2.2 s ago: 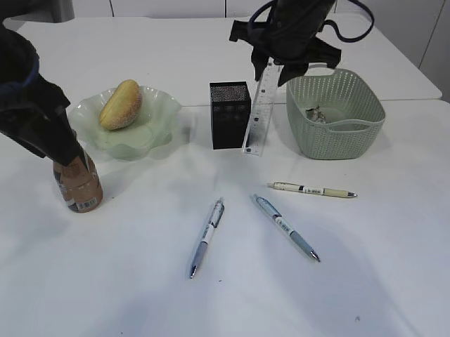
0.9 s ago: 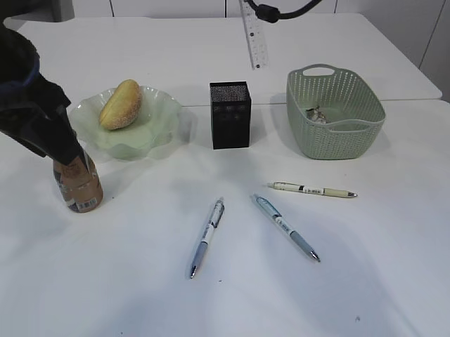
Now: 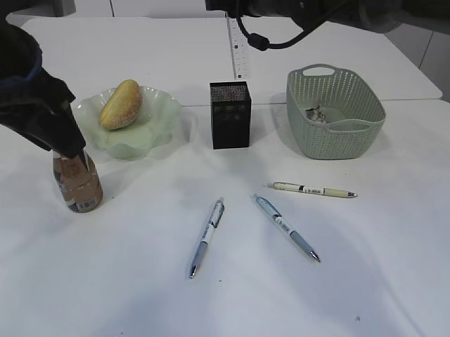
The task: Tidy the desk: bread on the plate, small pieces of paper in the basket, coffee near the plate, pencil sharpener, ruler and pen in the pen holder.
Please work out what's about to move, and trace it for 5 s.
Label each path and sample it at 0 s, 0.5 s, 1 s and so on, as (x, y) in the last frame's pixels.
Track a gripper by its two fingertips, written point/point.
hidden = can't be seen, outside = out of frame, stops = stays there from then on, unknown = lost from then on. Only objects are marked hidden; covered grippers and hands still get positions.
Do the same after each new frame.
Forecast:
clear plastic ruler: (236, 34) (232, 51) (230, 67) (228, 82) (228, 95) (227, 105) stops
robot's left gripper: (58, 144)/(77, 149) (61, 140)/(79, 146) (63, 137)/(81, 142) (59, 136)/(77, 142) (61, 132)/(79, 138) (61, 132)/(79, 137) (61, 132)/(79, 137) (62, 132)/(81, 138) (62, 132)/(81, 138) (61, 134)/(79, 139) (60, 136)/(78, 141)
robot's right gripper: outside (222, 16)/(238, 14) (223, 36)/(238, 34) (223, 60)/(237, 58) (222, 66)/(240, 64) (223, 62)/(245, 59) (250, 44)/(275, 41) (289, 22)/(317, 16) (316, 31)/(345, 21) (361, 83)/(392, 70) (372, 155)/(400, 139)

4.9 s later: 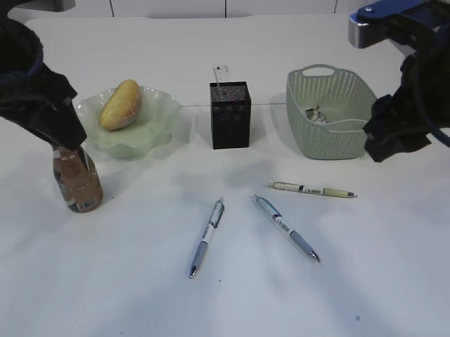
robot's left gripper: (60, 136)/(78, 141) (59, 136)/(77, 142) (58, 138)/(77, 143) (58, 138)/(76, 144) (60, 136)/(78, 142) (57, 136)/(76, 142) (3, 136)/(23, 139) (12, 143)/(32, 145) (18, 139)/(37, 141) stops
robot's right gripper: (374, 152)/(402, 135) (365, 179)/(384, 158) (336, 172)/(346, 150) (323, 168)/(332, 147) (312, 177)/(315, 155) (302, 180)/(304, 160) (311, 190)/(313, 172) (306, 190)/(310, 174) (306, 192)/(310, 176) (305, 197)/(308, 184) (303, 195)/(305, 189)

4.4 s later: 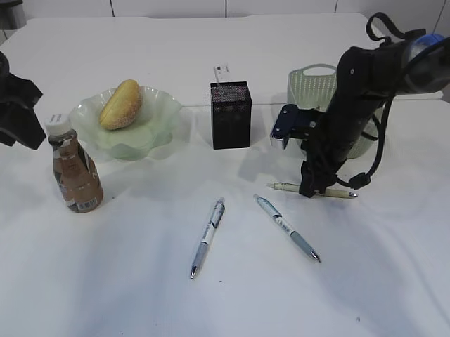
pale yellow pen: (312, 190) (312, 191) (313, 191) (305, 189) (278, 160) (245, 113) (228, 63) (225, 49) (215, 67) (218, 82) (221, 95)
robot's right gripper: (306, 194)/(308, 181) (303, 196)/(305, 187) (304, 195)/(305, 191) (298, 196)/(299, 192) (270, 162)/(272, 159) (235, 113)/(238, 111) (224, 63)/(226, 61) (218, 46)/(221, 43) (209, 64)/(212, 61) (215, 77)/(218, 75) (213, 81)/(226, 72)

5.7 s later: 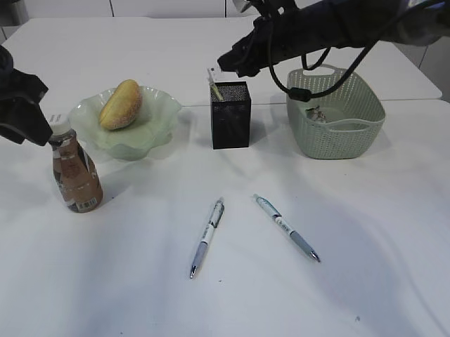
robot's left gripper: (28, 136)/(45, 137) (25, 141)/(42, 142) (24, 150)/(42, 150) (19, 162)/(36, 162) stops
robot's right gripper: (221, 63)/(234, 51) (264, 113)/(276, 106) (313, 84)/(335, 81) (311, 53)/(335, 50) (300, 158)/(323, 148) (293, 204)/(313, 192) (271, 209)/(289, 198) (260, 208)/(277, 197) (264, 215)/(278, 205) (261, 218)/(272, 210) (263, 221)/(274, 213)

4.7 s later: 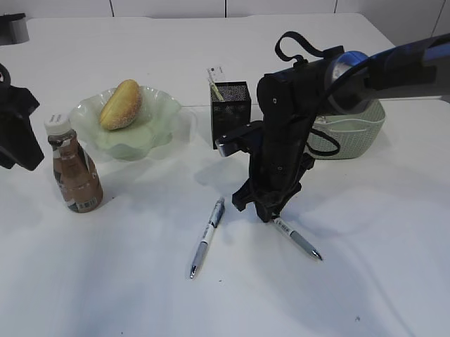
light blue pen: (287, 229) (286, 231) (283, 221) (270, 177) (256, 130) (245, 91) (244, 80) (252, 49) (253, 29) (242, 53) (234, 46)
robot's right gripper: (262, 219)/(273, 211) (266, 221)/(273, 216) (266, 214)/(271, 211) (254, 175)/(259, 172) (240, 109)/(245, 107) (230, 78)/(235, 75) (231, 71)/(236, 68) (238, 27)/(244, 25) (240, 8)/(246, 5) (230, 36)/(236, 33) (218, 28)/(223, 25)

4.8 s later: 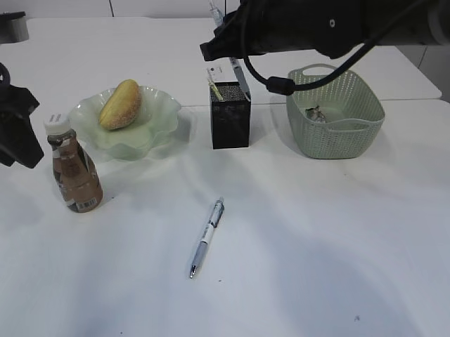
light blue pen: (231, 51) (239, 37) (236, 34) (237, 39) (232, 50) (231, 62) (233, 77) (235, 83) (233, 94) (231, 105) (231, 105)
robot's left gripper: (18, 159)/(35, 160) (18, 159)/(36, 160) (20, 155)/(38, 156) (23, 152)/(40, 153) (25, 148)/(42, 149) (25, 148)/(42, 149) (27, 145)/(44, 146) stops
robot's right gripper: (220, 38)/(225, 35) (235, 13)/(242, 11) (230, 15)/(236, 13) (233, 23)/(239, 21) (229, 38)/(235, 37) (225, 45)/(230, 43) (231, 62)/(236, 61) (231, 72)/(236, 70) (225, 74)/(243, 70) (224, 54)/(244, 49) (231, 41)/(252, 36)

